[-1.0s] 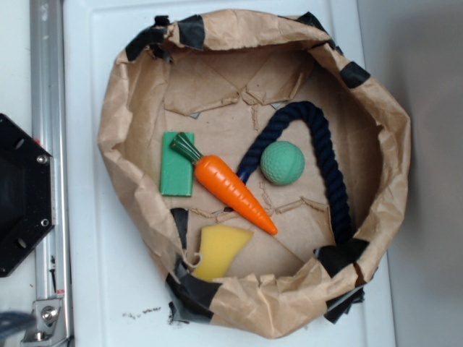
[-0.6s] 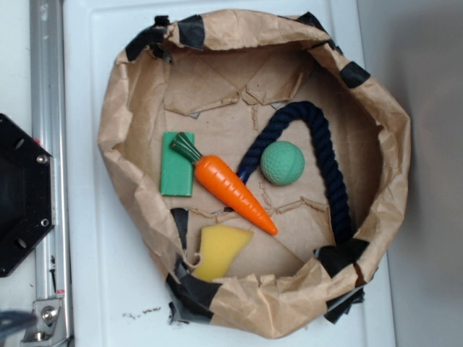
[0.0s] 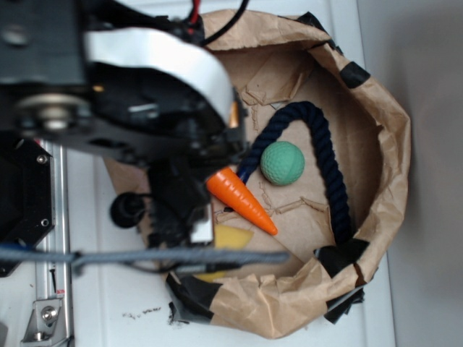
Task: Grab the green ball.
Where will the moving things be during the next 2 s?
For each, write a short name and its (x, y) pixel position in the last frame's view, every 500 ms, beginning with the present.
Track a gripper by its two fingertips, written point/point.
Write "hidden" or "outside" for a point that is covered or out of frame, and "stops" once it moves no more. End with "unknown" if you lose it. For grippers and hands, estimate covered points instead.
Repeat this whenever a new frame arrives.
green dimpled ball: (282, 163) (282, 163) (282, 163) hidden (302, 145)
black robot gripper: (145, 158)/(233, 155) (174, 156)/(255, 155) (247, 160)/(308, 163) (261, 162)/(305, 165) (279, 145)/(327, 143)

